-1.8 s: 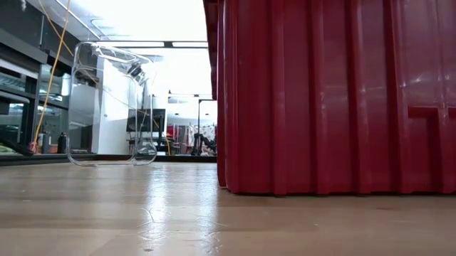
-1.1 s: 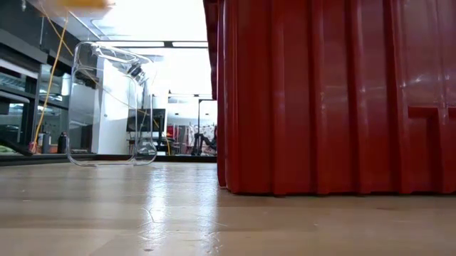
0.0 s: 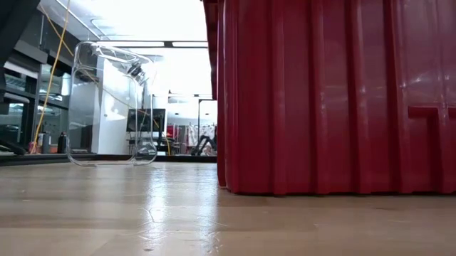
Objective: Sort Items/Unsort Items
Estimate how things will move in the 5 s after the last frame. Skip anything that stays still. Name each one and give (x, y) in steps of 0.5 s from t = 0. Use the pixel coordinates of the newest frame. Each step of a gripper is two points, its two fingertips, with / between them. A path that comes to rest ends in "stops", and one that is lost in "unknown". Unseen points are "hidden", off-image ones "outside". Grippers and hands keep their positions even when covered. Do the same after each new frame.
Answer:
clear plastic bin: (111, 105) (111, 105) (111, 105) (112, 105) (101, 125) (113, 139) (115, 139) (116, 139) (85, 136) (78, 135) (78, 135)
black robot gripper: outside outside (119, 14)/(122, 13) (120, 53)/(123, 53) (113, 55)/(116, 53) (122, 78)/(125, 76) (134, 122)/(139, 121) (108, 141)/(111, 139) (75, 126)/(80, 125) (127, 53)/(100, 52) outside

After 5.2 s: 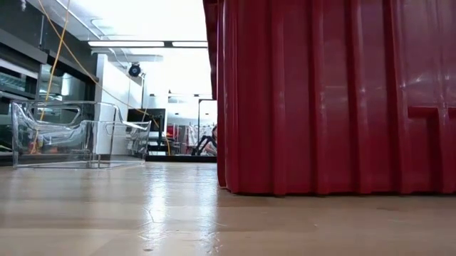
large red ribbed tote: (338, 95) (338, 95) (311, 95) (285, 95) (264, 95) (264, 95) (264, 95) (262, 96) (254, 97) stops
black robot gripper: outside (224, 39)/(221, 39) (180, 43)/(179, 43) (135, 47)/(137, 47) (100, 48)/(104, 48) (103, 43)/(107, 43) (103, 43)/(107, 43) (103, 43)/(107, 43) outside outside outside

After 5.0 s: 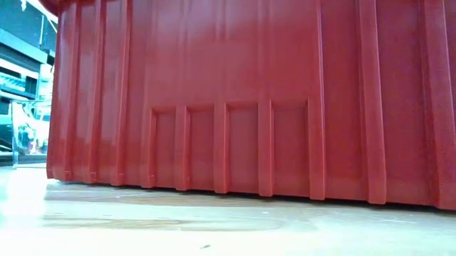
large red ribbed tote: (256, 97) (206, 102) (165, 107) (166, 107) (169, 107) (182, 110) (203, 113) (225, 108) (239, 105) (238, 104) (234, 103)
grey plastic bin: hidden hidden hidden (369, 58) (407, 76) (418, 113) (422, 135) hidden hidden hidden hidden
black robot gripper: outside outside outside (346, 49)/(350, 49) (402, 63)/(406, 63) (428, 83)/(432, 82) (423, 82)/(426, 82) outside outside outside outside

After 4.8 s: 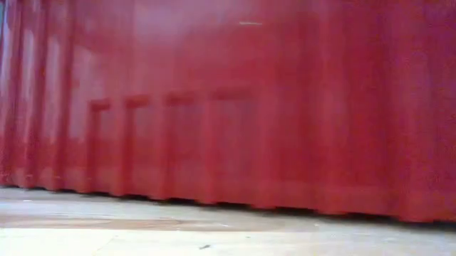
large red ribbed tote: (235, 102) (232, 103) (229, 103) (229, 103) (229, 103) (225, 110) (228, 105) stops

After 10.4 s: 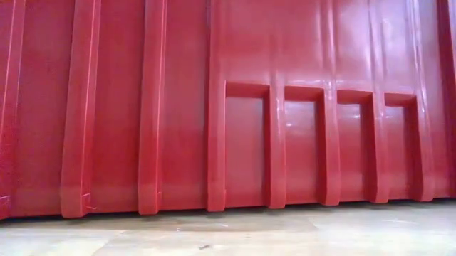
large red ribbed tote: (231, 104) (230, 104) (227, 104) (226, 103) (231, 100) (237, 97) stops

